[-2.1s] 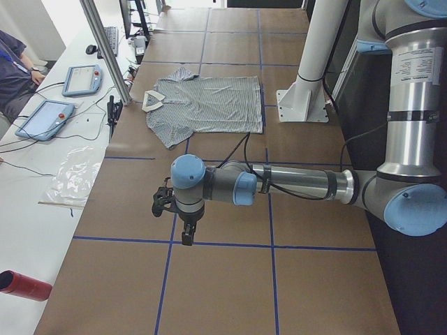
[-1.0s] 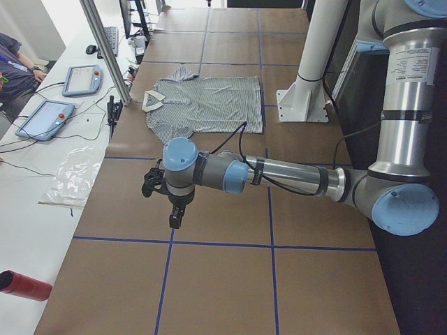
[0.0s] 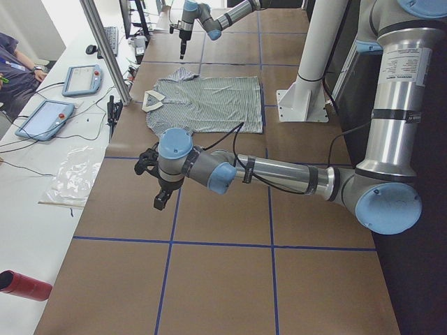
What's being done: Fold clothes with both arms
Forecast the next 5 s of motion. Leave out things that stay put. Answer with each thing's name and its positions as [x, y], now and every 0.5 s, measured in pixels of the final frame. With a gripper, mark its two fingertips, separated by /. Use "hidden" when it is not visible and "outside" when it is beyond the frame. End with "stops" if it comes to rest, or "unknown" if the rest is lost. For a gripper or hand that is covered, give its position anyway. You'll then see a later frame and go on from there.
robot's left gripper: [163, 206]/[176, 185] [162, 205]/[176, 185] [162, 204]/[176, 184] [162, 204]/[176, 184] [162, 203]/[175, 183] [162, 204]/[175, 184] [162, 204]/[175, 184] [160, 205]/[174, 185] [159, 203]/[173, 183] [151, 186]/[164, 167] [159, 153]/[165, 136]
robot's right gripper: [183, 59]/[183, 53] [180, 68]/[181, 61] [182, 70]/[182, 63] [183, 71]/[182, 65] [182, 70]/[182, 67] [180, 68]/[180, 68] [178, 71]/[177, 71] [177, 84]/[177, 84] [176, 89]/[175, 86] [175, 83]/[174, 75] [176, 58]/[175, 52]

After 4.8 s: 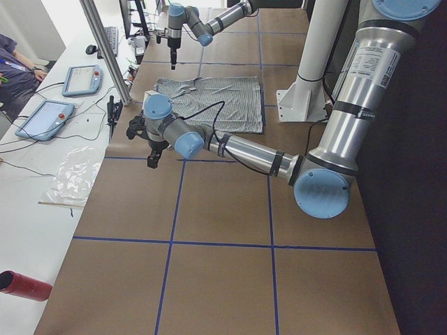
robot's left gripper: [156, 166]/[165, 148] [164, 145]/[167, 130] [171, 150]/[170, 136] [172, 151]/[171, 138] [172, 148]/[171, 139] [171, 132]/[171, 131] [169, 107]/[169, 107] [170, 106]/[169, 101] [177, 106]/[175, 93] [192, 107]/[190, 92] [200, 97]/[199, 82]
robot's right gripper: [174, 70]/[173, 63] [179, 51]/[178, 44] [185, 48]/[183, 40] [185, 48]/[184, 41] [185, 48]/[183, 41] [185, 48]/[184, 40] [186, 48]/[185, 41] [187, 49]/[186, 42] [189, 53]/[189, 47] [213, 63]/[215, 57] [242, 76]/[244, 69]

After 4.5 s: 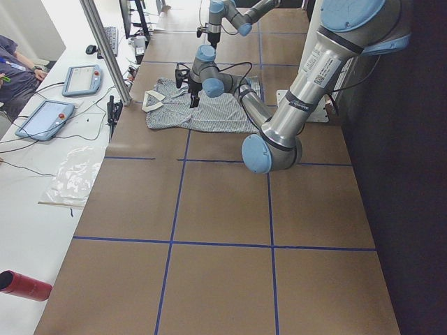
robot's left gripper: [191, 107]/[190, 93] [200, 98]/[198, 82] [202, 93]/[201, 77] [203, 90]/[202, 75] [203, 90]/[202, 74] [203, 90]/[202, 74] [231, 107]/[227, 93] [265, 124]/[257, 113] [268, 134]/[260, 123] [266, 135]/[258, 125] [265, 135]/[259, 127]
robot's right gripper: [210, 63]/[213, 56] [241, 75]/[242, 69] [250, 80]/[251, 72] [253, 81]/[254, 73] [255, 81]/[256, 77] [256, 80]/[256, 79] [255, 76]/[255, 76] [254, 73]/[254, 73] stops

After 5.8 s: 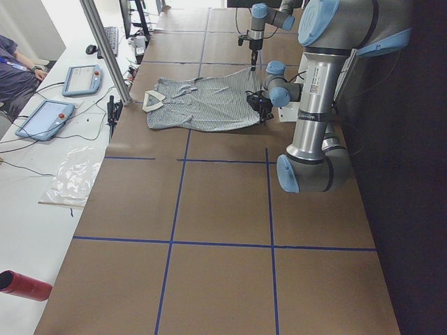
striped polo shirt: [206, 103] [214, 101] [221, 99] [212, 102] [207, 103] [203, 103] [200, 103] stops
robot's left gripper: [261, 123]/[261, 122] [269, 111]/[269, 110] [278, 103]/[278, 102] [253, 101]/[253, 100] [227, 108]/[227, 108] [205, 116]/[205, 116] [188, 123]/[188, 123] [184, 124]/[183, 123] [182, 120]/[182, 119] [185, 121]/[181, 109] [188, 112]/[184, 99]
robot's right gripper: [254, 71]/[254, 71] [267, 63]/[267, 63] [270, 58]/[270, 58] [239, 60]/[239, 60] [209, 60]/[209, 60] [190, 64]/[190, 64] [186, 67]/[186, 67] [186, 69]/[186, 69] [186, 69]/[186, 69] [187, 70]/[188, 65] [206, 72]/[208, 66]

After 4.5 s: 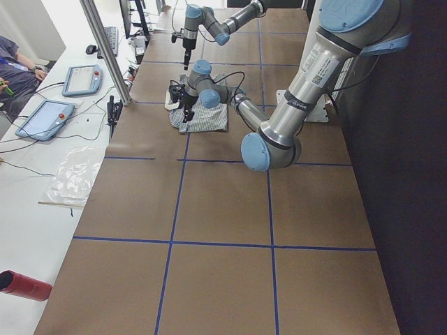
striped polo shirt: [200, 104] [200, 104] [200, 104] [200, 104] [203, 102] [216, 95] [221, 92] [225, 91] [230, 89] stops
robot's left gripper: [184, 122]/[181, 110] [188, 113]/[184, 99] [190, 111]/[185, 97] [190, 111]/[186, 97] [190, 111]/[186, 97] [190, 110]/[186, 96] [194, 107]/[190, 93] [230, 105]/[223, 93] [249, 113]/[240, 103] [248, 116]/[240, 108] [246, 116]/[240, 111]
robot's right gripper: [187, 70]/[188, 66] [205, 72]/[206, 66] [219, 80]/[220, 73] [222, 80]/[223, 76] [225, 76]/[225, 76] [248, 69]/[248, 69] [273, 66]/[273, 64] [259, 63]/[260, 58] [246, 58]/[248, 53] stops

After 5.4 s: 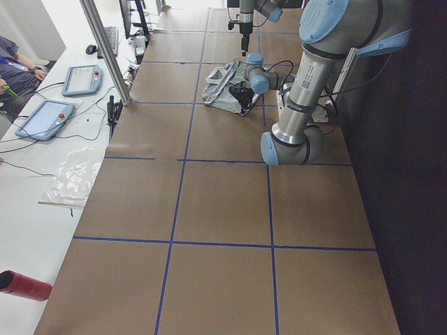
striped polo shirt: [229, 89] [225, 93] [220, 98] [217, 101] [215, 102] stops
robot's left gripper: [243, 113]/[243, 113] [230, 113]/[230, 113] [200, 119]/[200, 119] [173, 112]/[173, 112] [167, 116]/[166, 107] [174, 115]/[173, 102] [193, 106]/[192, 92] [202, 102]/[201, 88] [203, 101]/[202, 87] [205, 100]/[204, 86] [207, 101]/[206, 86]
robot's right gripper: [245, 57]/[247, 52] [244, 57]/[247, 53] [244, 57]/[246, 53] [242, 57]/[245, 53] [240, 59]/[242, 55] [231, 69]/[234, 64] [234, 83]/[234, 73] [241, 92]/[240, 81] [244, 91]/[241, 79] [242, 86]/[240, 74] [240, 72]/[236, 61]

